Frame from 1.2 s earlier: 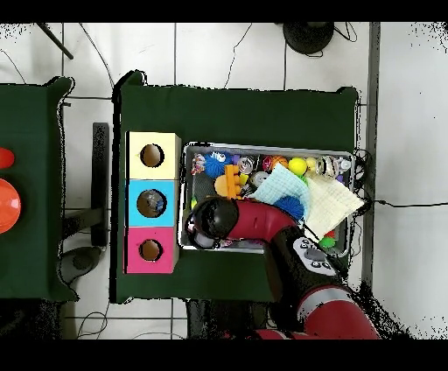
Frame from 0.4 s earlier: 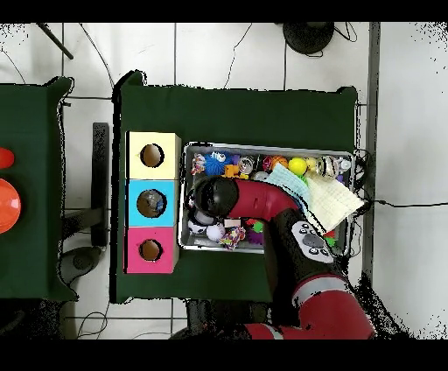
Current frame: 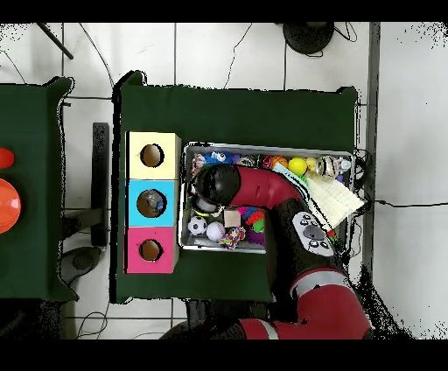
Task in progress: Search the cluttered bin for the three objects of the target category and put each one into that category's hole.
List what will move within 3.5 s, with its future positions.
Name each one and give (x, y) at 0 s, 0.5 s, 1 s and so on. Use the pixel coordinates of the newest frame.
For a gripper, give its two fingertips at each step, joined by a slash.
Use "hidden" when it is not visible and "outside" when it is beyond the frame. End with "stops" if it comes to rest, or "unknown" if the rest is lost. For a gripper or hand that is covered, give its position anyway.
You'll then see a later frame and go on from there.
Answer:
robot gripper: (200, 198)/(211, 204) (211, 182)/(222, 188) (230, 176)/(241, 182) (254, 169)/(265, 176) (271, 167)/(282, 174) (278, 166)/(289, 173) (283, 165)/(295, 172) (288, 166)/(299, 173)

